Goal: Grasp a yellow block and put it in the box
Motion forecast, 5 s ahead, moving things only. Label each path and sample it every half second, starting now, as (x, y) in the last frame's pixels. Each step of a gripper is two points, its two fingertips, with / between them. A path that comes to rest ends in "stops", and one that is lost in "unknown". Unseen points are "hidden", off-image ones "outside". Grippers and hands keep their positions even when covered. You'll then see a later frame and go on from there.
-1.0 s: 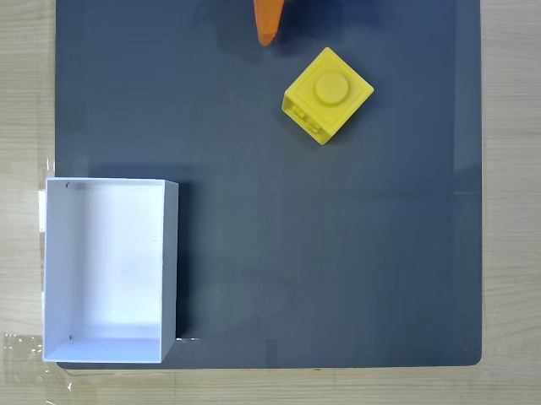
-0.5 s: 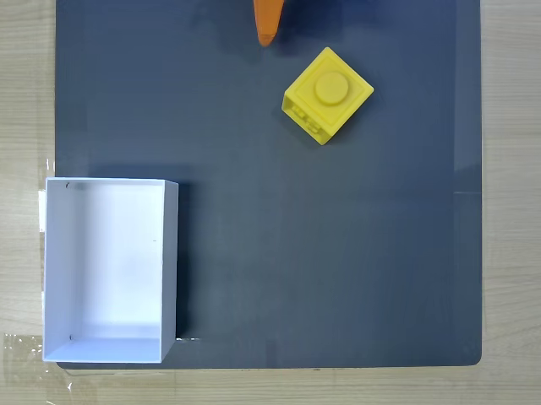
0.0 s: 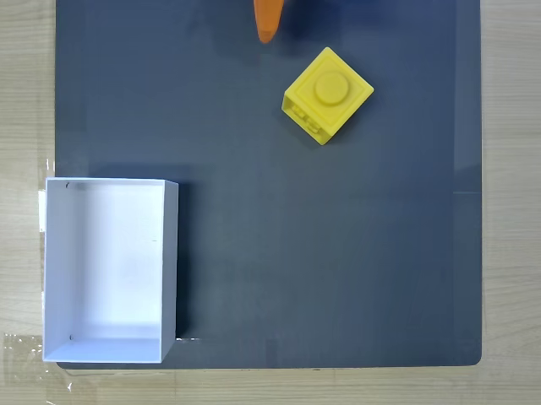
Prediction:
yellow block: (327, 96) (327, 96) (327, 96) (327, 96) (327, 96) (327, 96) (327, 96) (324, 168) (321, 257) (140, 275) (91, 286)
gripper: (267, 39)/(268, 40) (267, 60)/(268, 63) (307, 54)/(320, 79) (301, 65)/(348, 104) (297, 68)/(352, 105) (295, 76)/(360, 119) (294, 96)/(337, 124) (304, 102)/(341, 125) (317, 222)/(370, 252) (109, 249)/(104, 292) (92, 276)/(81, 319)

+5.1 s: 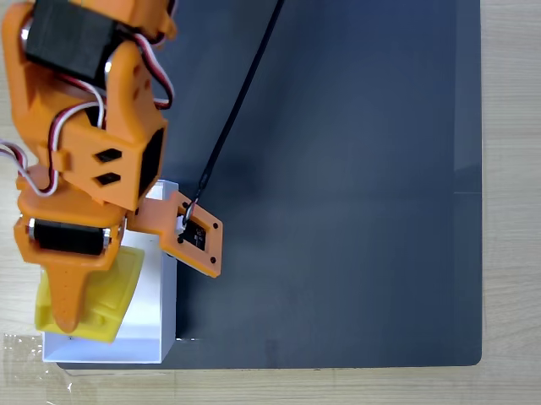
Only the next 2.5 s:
yellow block: (90, 289) (91, 270) (93, 307) (95, 314) stops
gripper: (86, 275)/(74, 317) (87, 261)/(75, 300) (94, 253)/(81, 309) (106, 262)/(97, 319) (190, 166)/(189, 167) (277, 43)/(277, 43)

